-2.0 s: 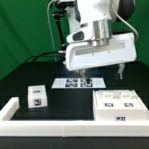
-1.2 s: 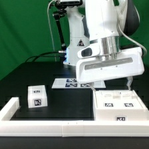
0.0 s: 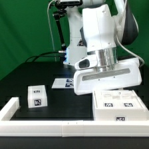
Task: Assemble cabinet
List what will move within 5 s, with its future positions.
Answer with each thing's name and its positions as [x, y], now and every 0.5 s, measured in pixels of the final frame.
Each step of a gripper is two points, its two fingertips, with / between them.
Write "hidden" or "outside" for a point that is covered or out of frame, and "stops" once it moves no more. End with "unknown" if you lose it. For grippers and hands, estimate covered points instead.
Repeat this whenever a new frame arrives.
white cabinet body with doors: [119, 107] [113, 105] [109, 101] [111, 96] [112, 94] [113, 95] [115, 98] stops
gripper: [103, 106]/[116, 104] [105, 105]/[106, 105] [104, 94]/[104, 94] [107, 78]/[107, 78] [109, 72]/[109, 72] [110, 67]/[110, 67] [112, 67]/[112, 67] [100, 73]/[113, 70] [55, 80]/[79, 76] [41, 81]/[66, 77] [33, 83]/[58, 79]

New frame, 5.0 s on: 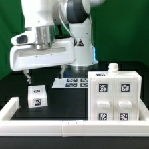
white cabinet top block: [37, 96] [37, 96] [37, 96] [40, 97] [42, 97] [43, 95] [44, 94] [55, 82] [81, 59] [96, 49] [101, 49]
gripper: [33, 83]/[58, 79] [26, 89]/[50, 85] [27, 91]/[51, 87] [23, 95]/[47, 92] [24, 95]/[48, 92] [30, 97]/[53, 94] [32, 97]/[49, 94] [42, 83]/[59, 81] [68, 57]/[87, 55] [86, 48]/[107, 47] [87, 49]/[108, 47]

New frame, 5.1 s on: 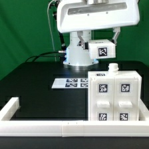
white cabinet body with doors: [115, 98] [115, 98] [115, 98] [115, 98] [115, 98] [115, 98] [116, 97] stops
white cabinet top block: [102, 49] [112, 51] [114, 56] [115, 59] [116, 62] [117, 65] [115, 65] [115, 65] [117, 65] [118, 65] [119, 65]
gripper: [88, 49]/[110, 47] [97, 51]/[119, 49] [99, 56]/[122, 53] [101, 59]/[123, 56] [103, 65]/[125, 62] [103, 65]/[125, 62] [103, 65]/[125, 62] [105, 65]/[128, 62] [109, 65]/[128, 63] [113, 65]/[125, 63] [116, 64]/[123, 64]

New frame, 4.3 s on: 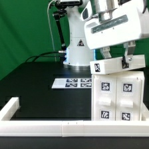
gripper: [111, 65]/[127, 63] [115, 64]/[124, 63] [117, 64]/[123, 64] [115, 51]/[127, 46] [114, 52]/[134, 45] [110, 52]/[143, 44] [108, 52]/[142, 45] [114, 55]/[141, 50] [117, 55]/[132, 51] [124, 55]/[120, 54] [122, 60]/[112, 58]

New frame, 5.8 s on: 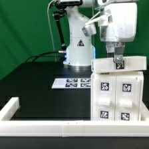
white cabinet top block: [119, 65] [120, 65] [121, 65] [121, 65] [116, 65] [116, 64] [117, 64] [119, 64] stops
gripper: [117, 62]/[112, 60] [113, 62]/[115, 60] [109, 62]/[125, 60] [107, 62]/[128, 60] [106, 62]/[129, 60] [108, 61]/[128, 59] [113, 61]/[126, 60] [117, 60]/[123, 61] [118, 55]/[127, 54] [118, 51]/[131, 48] [113, 53]/[143, 46]

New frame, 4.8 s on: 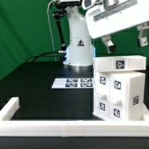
white cabinet top block: [120, 64] [120, 64] [120, 64] [120, 64] [120, 64] [120, 64] [120, 64] [119, 64] [116, 64] [118, 64] [123, 64]
gripper: [114, 52]/[139, 47] [111, 54]/[143, 47] [111, 54]/[142, 48] [111, 53]/[135, 49] [115, 54]/[128, 50] [122, 56]/[122, 53] [123, 62]/[114, 59] [120, 63]/[115, 61] [114, 63]/[117, 61] [110, 63]/[123, 61] [111, 62]/[130, 61]

